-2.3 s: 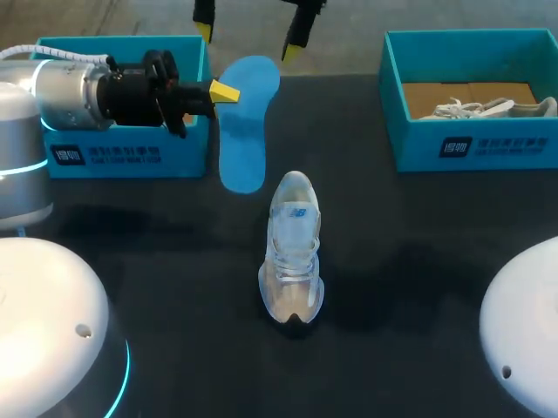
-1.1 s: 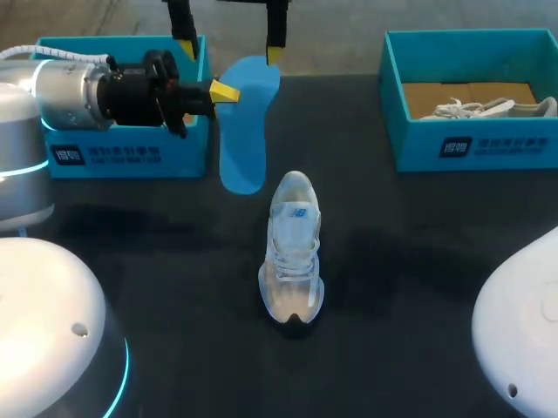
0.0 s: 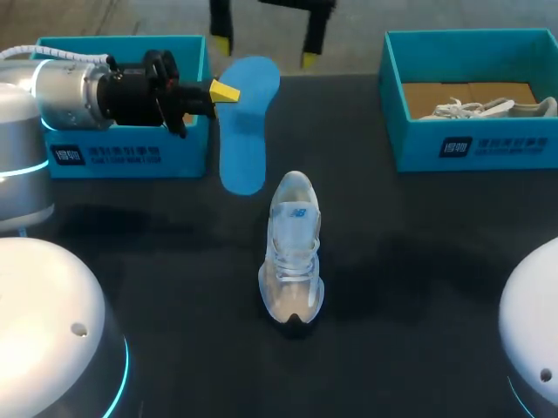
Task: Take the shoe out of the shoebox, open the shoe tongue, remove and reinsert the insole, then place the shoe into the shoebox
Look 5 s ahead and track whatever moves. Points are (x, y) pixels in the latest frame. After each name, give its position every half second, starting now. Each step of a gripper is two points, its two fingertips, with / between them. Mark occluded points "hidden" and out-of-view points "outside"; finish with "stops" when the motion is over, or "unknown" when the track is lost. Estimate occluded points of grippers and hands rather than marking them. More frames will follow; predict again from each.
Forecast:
black and blue insole: (246, 123) (246, 123) (246, 123) (246, 123) (246, 123) (246, 123) (246, 123) (246, 121) (245, 114) (246, 101) (247, 89)
robot's right gripper: (236, 57)/(303, 69) (263, 61)/(328, 79) (275, 52)/(334, 82) (281, 54)/(330, 88) (294, 59)/(327, 100) (303, 68)/(321, 112) (306, 78)/(316, 122) stops

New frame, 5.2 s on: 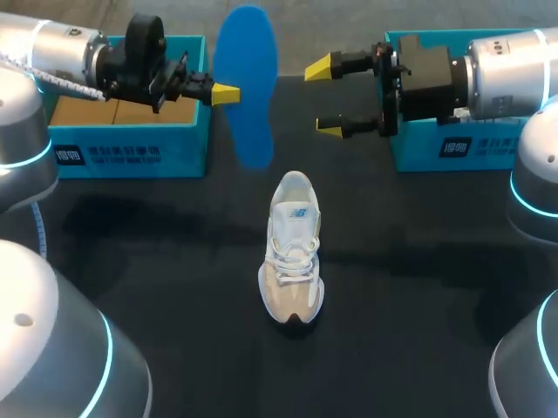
black and blue insole: (248, 84) (247, 85) (244, 89) (244, 95) (246, 102) (254, 101) (267, 98) (275, 95) (274, 94) (273, 95) (274, 90)
robot's left gripper: (240, 91)/(239, 93) (244, 100)/(243, 103) (239, 88)/(239, 92) (238, 92)/(238, 95) (240, 98)/(240, 101) (247, 98)/(247, 100) (263, 90)/(263, 93) (269, 90)/(270, 92) (270, 90)/(271, 93) (268, 89)/(269, 94) (249, 89)/(253, 121)
robot's right gripper: (305, 78)/(316, 122) (305, 78)/(316, 122) (306, 78)/(316, 122) (306, 78)/(316, 122) (306, 78)/(316, 122) (292, 79)/(303, 122) (270, 83)/(281, 121) (270, 94)/(275, 113) (270, 100)/(273, 109) (269, 105)/(270, 107) (272, 98)/(272, 100)

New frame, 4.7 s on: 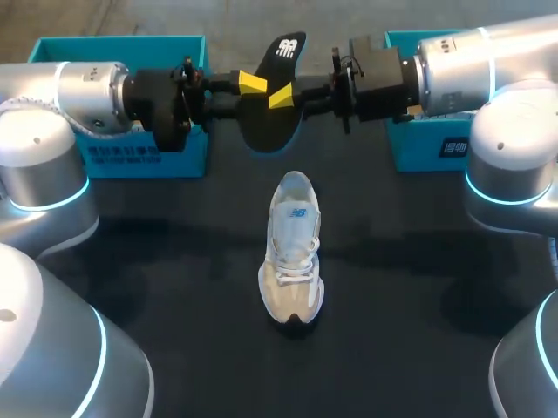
black and blue insole: (272, 96) (276, 85) (270, 70) (266, 62) (263, 60) (261, 57) (261, 57) (261, 57) (270, 50) (278, 56) (282, 73)
robot's left gripper: (265, 88)/(267, 104) (229, 99)/(233, 132) (201, 116)/(200, 139) (199, 118)/(189, 136) (197, 127)/(185, 143) stops
robot's right gripper: (269, 104)/(270, 106) (273, 97)/(274, 99) (268, 81)/(268, 82) (264, 73)/(264, 73) (261, 73)/(261, 73) (259, 72)/(259, 72) (259, 72)/(259, 72) (259, 72)/(259, 72) (270, 69)/(270, 69) (278, 82)/(278, 82) (281, 103)/(282, 102)

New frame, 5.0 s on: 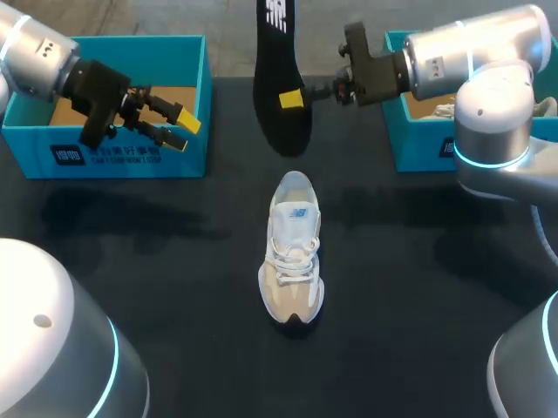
black and blue insole: (282, 73) (282, 74) (286, 88) (289, 104) (295, 117) (296, 122) (294, 125) (290, 132) (290, 143) (290, 152) (290, 160)
robot's left gripper: (197, 129)/(185, 145) (197, 129)/(185, 145) (206, 130)/(195, 160) (218, 129)/(203, 157) (233, 136)/(216, 164) (252, 144)/(234, 172) (261, 153)/(241, 178) (268, 153)/(247, 178) (266, 153)/(246, 177) stops
robot's right gripper: (281, 103)/(282, 102) (281, 102)/(281, 102) (286, 114)/(287, 113) (289, 133)/(290, 133) (294, 145)/(294, 144) (295, 150)/(295, 149) (295, 152)/(295, 152) (289, 158)/(289, 157) (289, 168)/(289, 168) (289, 177)/(289, 176) (290, 184)/(290, 184)

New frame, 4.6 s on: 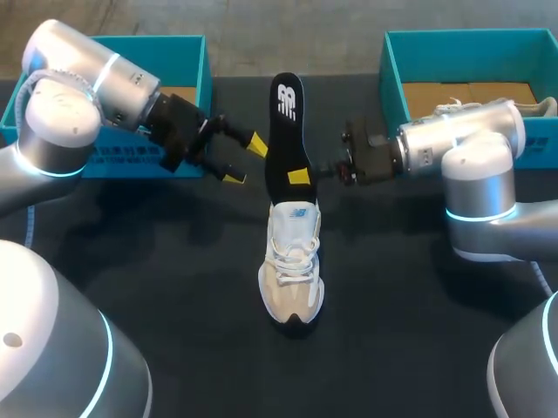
black and blue insole: (289, 154) (290, 162) (291, 169) (291, 179) (291, 180) (291, 181) (291, 183) (291, 187) (291, 190) (291, 193) (292, 196)
robot's left gripper: (264, 153)/(245, 178) (263, 156)/(243, 180) (262, 157)/(243, 182) (263, 157)/(243, 181) (263, 158)/(244, 182) (263, 157)/(244, 182) (263, 159)/(244, 183) (261, 155)/(243, 181) (265, 149)/(246, 174) (265, 137)/(244, 162) (270, 142)/(250, 167)
robot's right gripper: (289, 178)/(289, 178) (289, 186)/(289, 186) (291, 193)/(291, 193) (292, 204)/(292, 204) (291, 209)/(292, 209) (291, 210)/(292, 207) (288, 196)/(289, 193) (284, 191)/(284, 191) (285, 203)/(286, 203) (282, 202)/(283, 199) (283, 189)/(283, 187)

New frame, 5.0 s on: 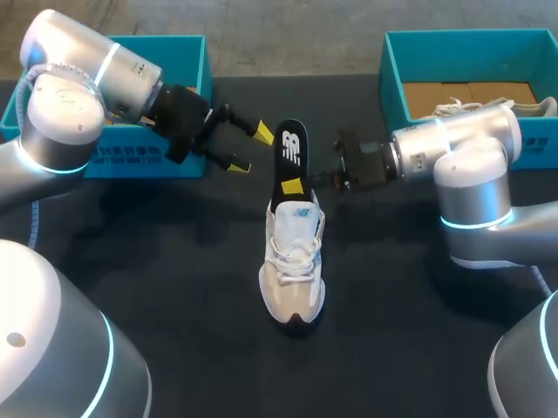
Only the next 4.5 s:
black and blue insole: (292, 196) (289, 209) (292, 215) (292, 216) (292, 225) (290, 235) (291, 235) (292, 237) (293, 241) (293, 244)
robot's left gripper: (270, 142)/(250, 167) (272, 143)/(251, 168) (273, 148)/(252, 172) (271, 157)/(249, 182) (272, 159)/(249, 183) (276, 160)/(253, 183) (276, 160)/(254, 183) (275, 161)/(253, 184) (276, 158)/(253, 180) (283, 150)/(258, 170)
robot's right gripper: (283, 189)/(283, 187) (281, 203)/(281, 203) (280, 206)/(281, 202) (286, 190)/(287, 188) (287, 200)/(287, 200) (282, 213)/(282, 213) (285, 200)/(287, 196) (285, 200)/(285, 200) (284, 214)/(284, 214) (280, 203)/(283, 200)

